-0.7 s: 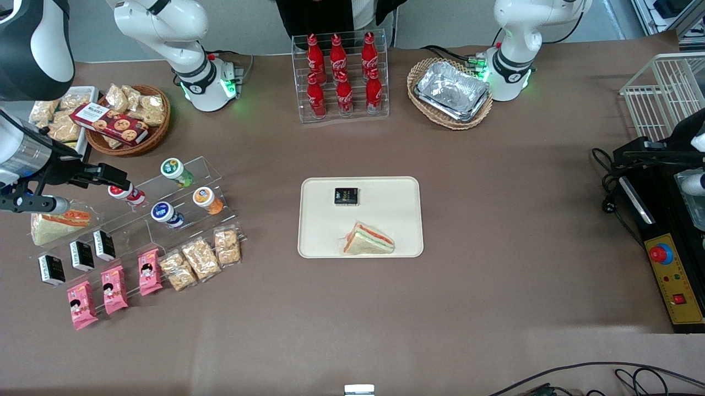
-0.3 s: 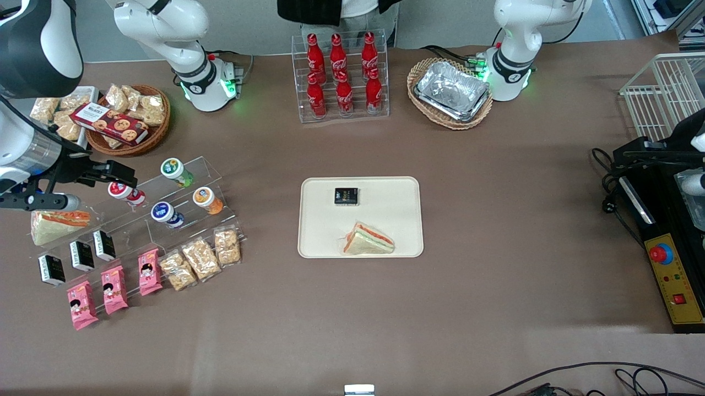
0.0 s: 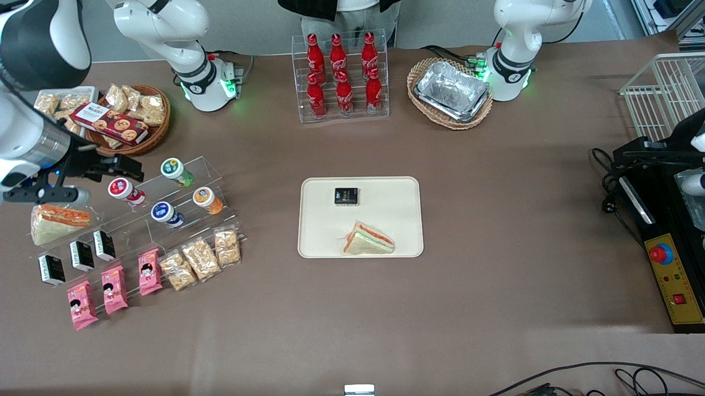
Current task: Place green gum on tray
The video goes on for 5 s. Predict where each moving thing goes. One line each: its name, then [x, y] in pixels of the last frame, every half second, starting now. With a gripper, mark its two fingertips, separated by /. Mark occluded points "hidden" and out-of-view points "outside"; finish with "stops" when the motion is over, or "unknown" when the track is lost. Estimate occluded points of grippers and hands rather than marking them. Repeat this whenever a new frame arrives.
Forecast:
green gum bottle: [177, 172] [177, 172] [177, 172] [177, 172] [177, 172] [177, 172] [179, 172] [182, 174] [166, 171] [154, 154] [218, 155]
gripper: [103, 177]/[141, 177] [111, 134]/[148, 132] [116, 137]/[151, 135] [132, 160]/[165, 157] [151, 171]/[181, 169] [161, 171]/[191, 168] [166, 171]/[192, 168] [171, 173]/[189, 171] [156, 172]/[176, 168] [131, 150]/[154, 145] [205, 144]/[229, 143]

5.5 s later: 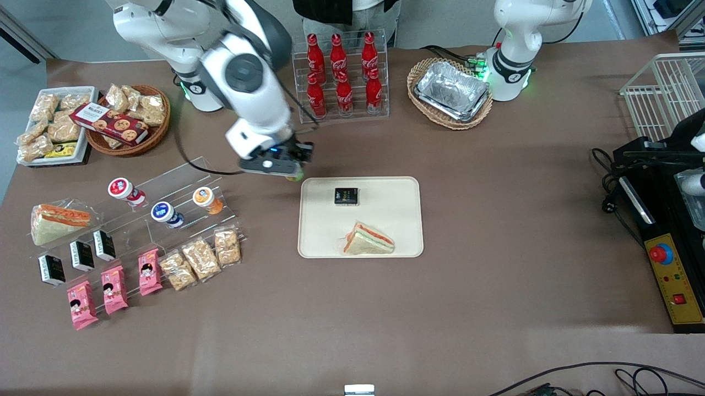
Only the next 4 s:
green gum bottle: [293, 172] [323, 179] hidden hidden [324, 189] stops
gripper: [283, 162]/[303, 164] [313, 175]/[331, 178] [318, 187]/[335, 189] [312, 187]/[338, 191] [290, 196]/[320, 201] [213, 199]/[250, 203] [142, 196]/[181, 200] [105, 180]/[139, 185] [97, 174]/[132, 179]

